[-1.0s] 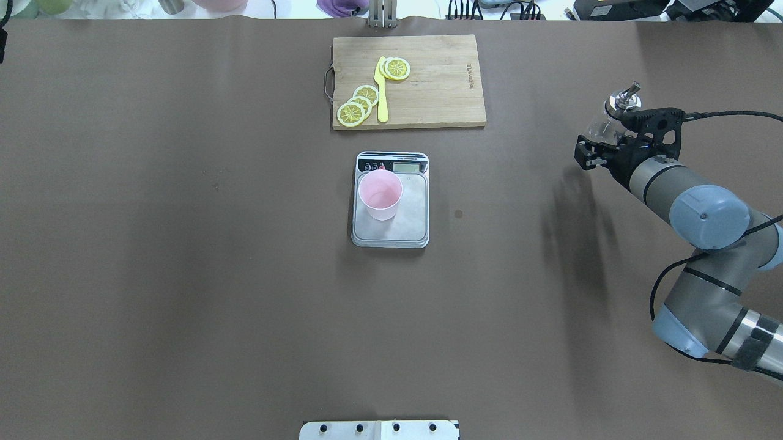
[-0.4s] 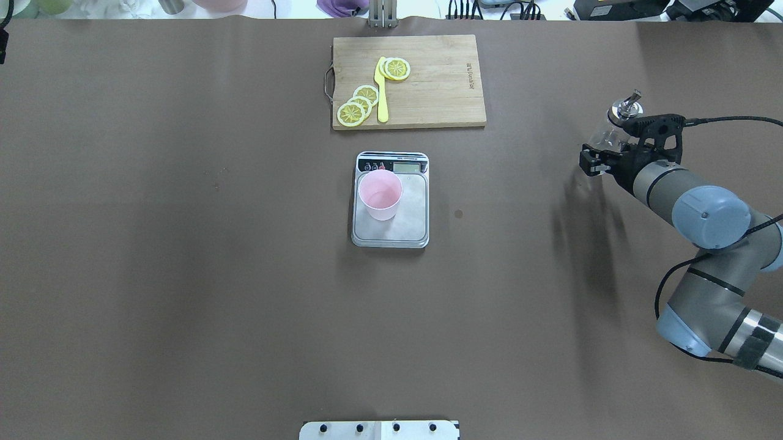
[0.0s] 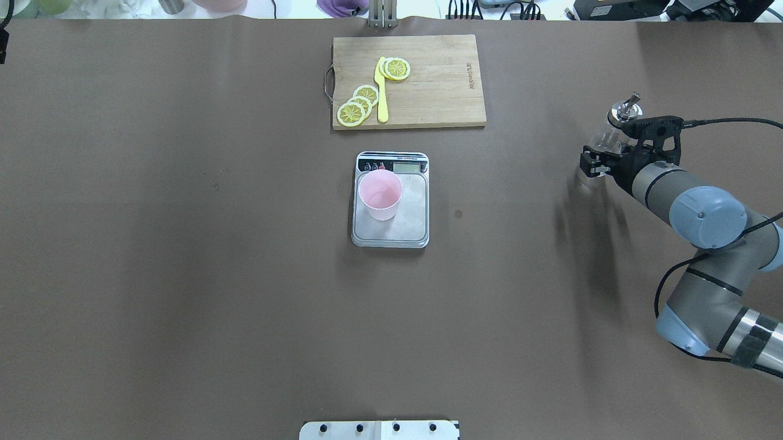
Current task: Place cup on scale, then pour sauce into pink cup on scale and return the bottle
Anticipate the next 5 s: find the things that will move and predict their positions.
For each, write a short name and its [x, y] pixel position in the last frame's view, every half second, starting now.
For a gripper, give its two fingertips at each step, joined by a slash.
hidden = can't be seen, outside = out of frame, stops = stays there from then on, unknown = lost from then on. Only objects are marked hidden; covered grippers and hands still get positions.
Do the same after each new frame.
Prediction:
robot's left gripper: outside outside outside outside outside outside outside outside outside/[4, 65] outside/[5, 79] outside
robot's right gripper: [584, 151]/[614, 146] [584, 152]/[614, 148] [585, 153]/[616, 148] [583, 157]/[626, 151] [591, 172]/[634, 167] [619, 207]/[664, 200] [663, 186]/[712, 182] [721, 116]/[772, 115] [748, 91]/outside [767, 105]/outside [759, 136]/outside

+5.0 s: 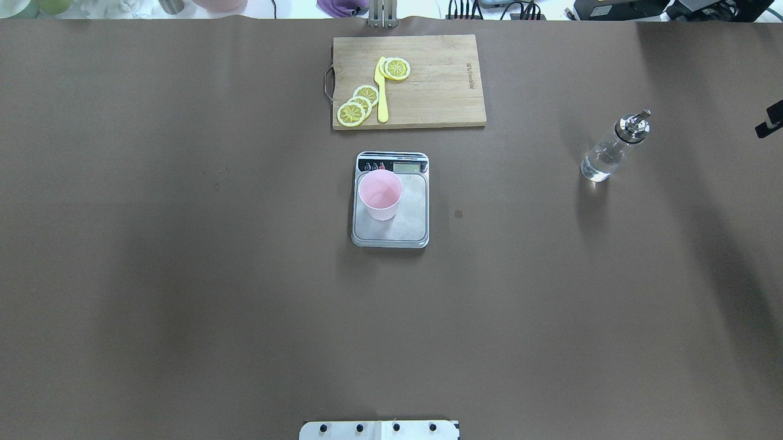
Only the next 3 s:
robot's right gripper: [759, 136]/outside outside outside outside outside outside outside

